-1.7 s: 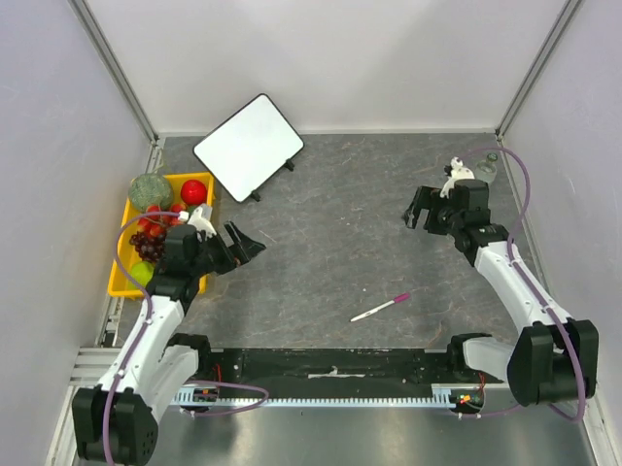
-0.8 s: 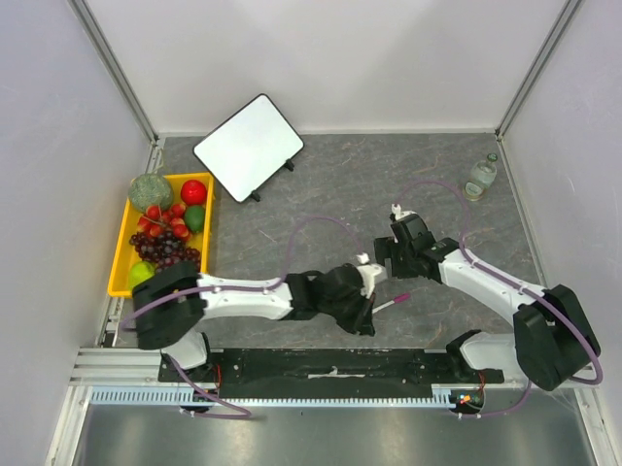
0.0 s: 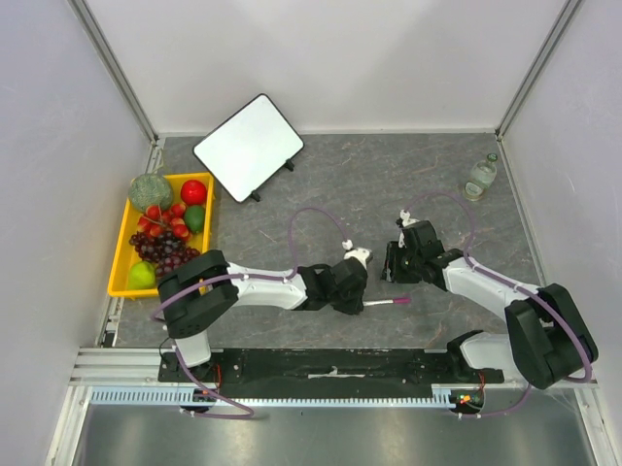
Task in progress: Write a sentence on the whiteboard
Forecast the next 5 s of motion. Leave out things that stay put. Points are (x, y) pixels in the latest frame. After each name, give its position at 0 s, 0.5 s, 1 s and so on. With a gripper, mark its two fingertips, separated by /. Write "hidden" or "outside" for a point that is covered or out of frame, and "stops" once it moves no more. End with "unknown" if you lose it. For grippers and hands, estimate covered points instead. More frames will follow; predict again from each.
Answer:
white marker with magenta cap: (379, 303) (378, 298) (377, 294) (377, 294) (373, 293) (359, 278) (341, 251) (339, 247) (322, 245) stops
robot's left gripper: (361, 308)/(361, 308) (358, 292)/(358, 292) (366, 276)/(366, 276) (339, 274)/(351, 275) (309, 265)/(327, 266) (296, 264)/(318, 267) (328, 265)/(346, 270) (345, 267)/(345, 267) (326, 265)/(326, 265) (323, 275)/(323, 275) (330, 265)/(330, 265)
robot's right gripper: (382, 277)/(393, 278) (378, 289)/(384, 289) (370, 290)/(386, 291) (374, 289)/(389, 287) (368, 281)/(368, 281) (356, 253)/(356, 253) (344, 241)/(344, 241) (339, 238)/(345, 239) (341, 219)/(361, 215) (332, 236)/(342, 223) (337, 241)/(355, 218)

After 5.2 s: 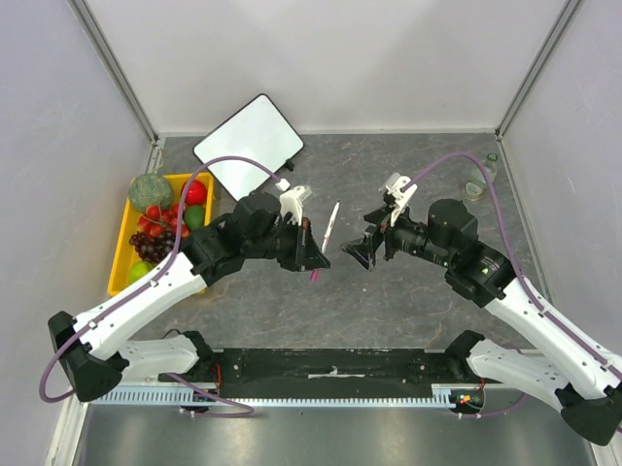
white marker with magenta cap: (326, 242) (321, 273) (314, 290) (311, 298) (307, 298) (340, 236) (358, 202) (358, 195) (354, 196) (338, 201) (322, 224)
robot's left gripper: (328, 263)/(328, 263) (315, 297)/(315, 297) (305, 313)/(305, 313) (303, 317)/(303, 317) (298, 292)/(311, 303) (263, 218)/(291, 222) (337, 221)/(353, 219) (365, 202)/(371, 203) (370, 196)/(370, 196) (348, 199)/(348, 199) (329, 237)/(329, 237)
robot's right gripper: (342, 244)/(363, 218) (336, 266)/(347, 232) (328, 294)/(321, 265) (324, 290)/(321, 283) (322, 289)/(322, 289) (336, 234)/(336, 234) (369, 214)/(369, 214) (369, 209)/(369, 209) (366, 211)/(366, 210) (382, 201)/(404, 188) (325, 245)/(331, 221)

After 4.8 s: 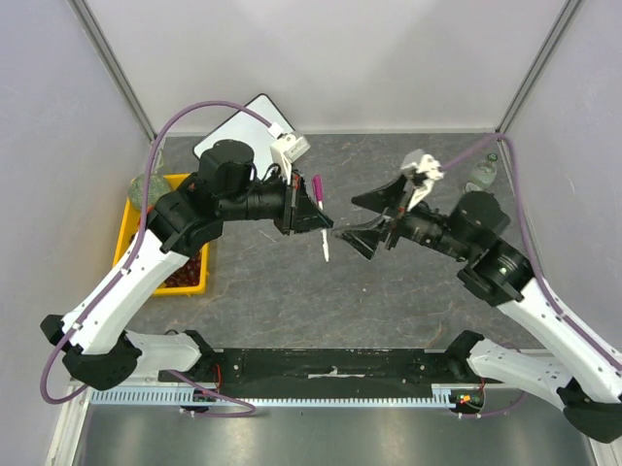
white marker with magenta cap: (322, 218) (322, 238) (322, 229) (329, 217) (347, 199) (347, 193) (341, 208) (342, 225) (342, 231) (339, 236) (337, 238)
robot's left gripper: (332, 222)/(332, 222) (331, 243)/(331, 243) (331, 238)/(337, 248) (315, 234)/(328, 251) (328, 231)/(340, 243) (341, 236)/(341, 236) (324, 251)/(324, 251) (324, 268)/(324, 268) (320, 275)/(320, 275) (318, 277)/(318, 277) (316, 279)/(316, 279)
robot's right gripper: (336, 227)/(353, 198) (322, 262)/(318, 244) (318, 257)/(318, 257) (319, 237)/(319, 237) (337, 218)/(337, 218) (336, 219)/(341, 209) (341, 221)/(341, 200) (333, 244)/(326, 231) (326, 245)/(323, 238) stops

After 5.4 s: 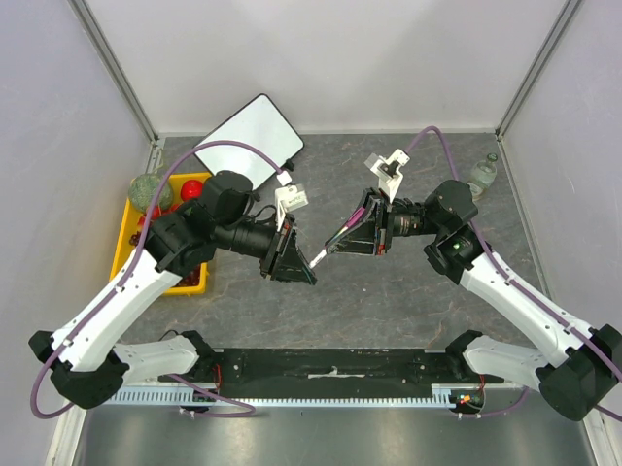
white marker with magenta cap: (336, 239) (340, 231) (362, 221) (370, 222) (374, 224) (377, 225) (378, 225) (378, 226) (381, 231) (382, 237) (384, 242)
small whiteboard on stand: (249, 148) (249, 148) (249, 148) (249, 148) (249, 148) (249, 147) (253, 146) (266, 158) (302, 201) (323, 235) (329, 253)
robot's left gripper: (315, 276)/(316, 281) (300, 244)/(317, 261) (269, 233)/(294, 229) (260, 230)/(283, 222) (253, 218)/(271, 211) (252, 205)/(263, 201) (256, 195)/(256, 195) (261, 212)/(261, 212) (292, 258)/(292, 258) (303, 298)/(303, 298) (311, 311)/(311, 311)
robot's right gripper: (327, 245)/(326, 243) (331, 232)/(331, 231) (358, 221)/(359, 220) (367, 224)/(369, 223) (370, 225)/(371, 225) (372, 226)/(373, 225) (372, 226)/(374, 226) (372, 226)/(374, 226) (375, 232)/(376, 232) (378, 237)/(379, 236) (380, 242)/(382, 242)

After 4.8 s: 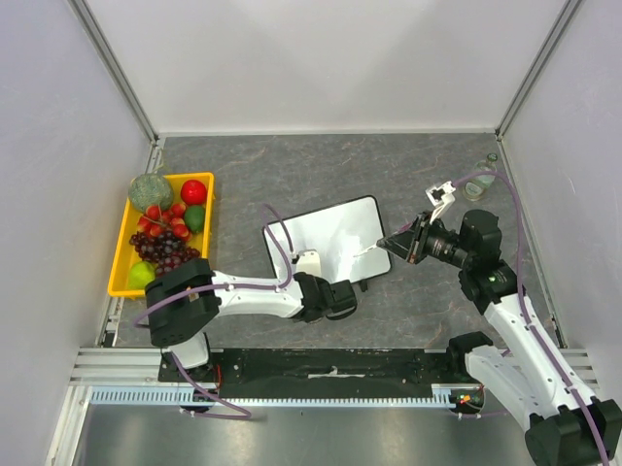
white marker with magenta cap: (383, 242) (385, 244) (387, 245) (394, 255) (398, 270) (399, 264) (384, 253) (353, 252) (344, 256) (347, 259) (346, 244)
small whiteboard on stand: (328, 249) (332, 261) stops
robot's left gripper: (309, 307)/(309, 307) (305, 323)/(319, 322) (307, 313)/(334, 312) (299, 286)/(325, 287) (295, 268)/(318, 267) (281, 254)/(302, 251) (265, 262)/(283, 256) (254, 270)/(274, 266) (262, 286)/(278, 279) (265, 278)/(281, 272) (273, 273)/(286, 270)
robot's right gripper: (380, 241)/(381, 240) (381, 243)/(382, 242) (382, 244)/(383, 243) (391, 256)/(392, 255) (392, 270)/(393, 269) (393, 265)/(395, 264) (378, 250)/(380, 250) (337, 262)/(339, 261) (334, 256)/(336, 255) (338, 259)/(340, 258) (342, 242)/(344, 241)

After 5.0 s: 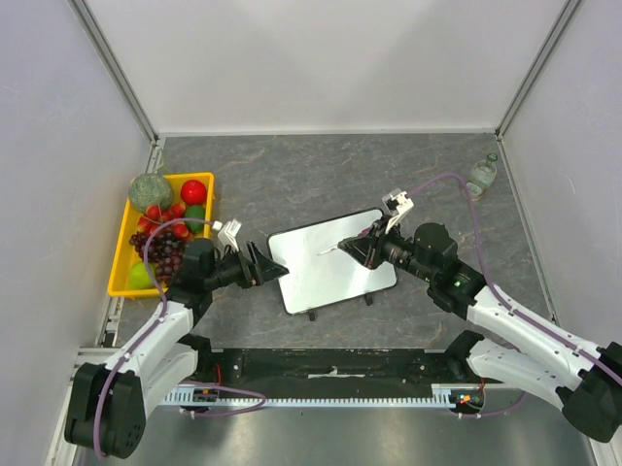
white marker with magenta cap: (346, 243) (336, 246) (324, 246) (324, 238) (323, 231) (316, 226) (315, 226) (315, 230) (318, 238) (320, 243) (325, 241)
robot's left gripper: (274, 273)/(287, 270) (280, 271)/(291, 269) (283, 269)/(289, 270) (287, 270)/(288, 270) stops
robot's right gripper: (341, 242)/(343, 241) (333, 245)/(334, 243) (317, 247)/(318, 245) (316, 238)/(318, 236) (314, 234)/(316, 232) (306, 225)/(307, 224) (305, 225)/(307, 224) (306, 228)/(308, 226) (310, 237)/(312, 236) (311, 243)/(313, 242) (316, 241)/(318, 240)

